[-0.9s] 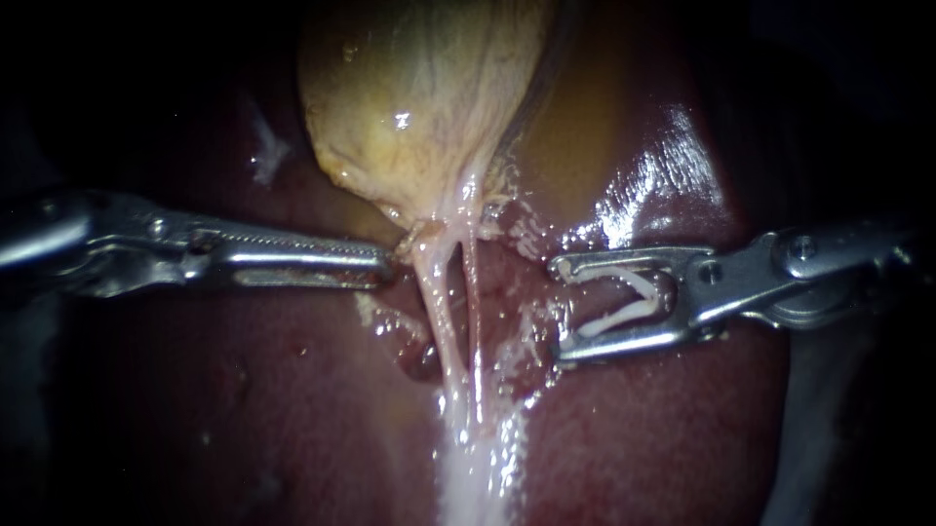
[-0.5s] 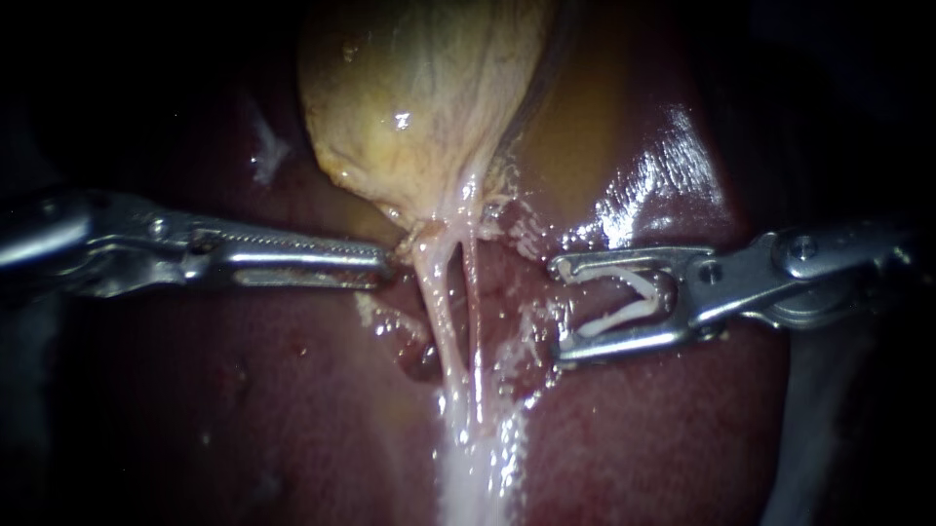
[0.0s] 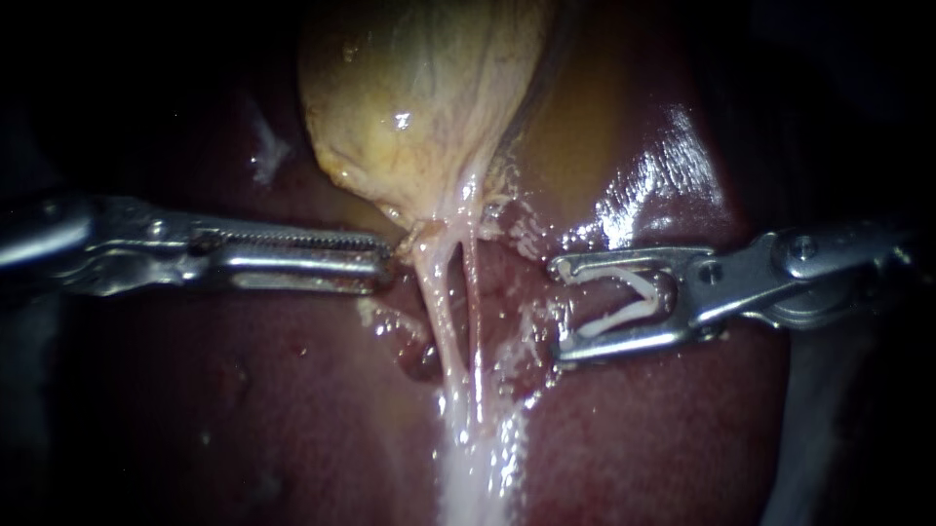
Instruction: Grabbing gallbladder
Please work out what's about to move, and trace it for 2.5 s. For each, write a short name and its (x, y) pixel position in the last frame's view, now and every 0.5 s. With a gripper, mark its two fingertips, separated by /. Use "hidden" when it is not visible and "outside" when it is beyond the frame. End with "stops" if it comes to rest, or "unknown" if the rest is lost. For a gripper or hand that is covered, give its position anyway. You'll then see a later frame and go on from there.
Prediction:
left gripper: (389, 248)/(389, 278) (402, 233)/(401, 291) (419, 220)/(426, 286) (426, 225)/(429, 248) (409, 222)/(410, 236) (390, 218)/(392, 232)

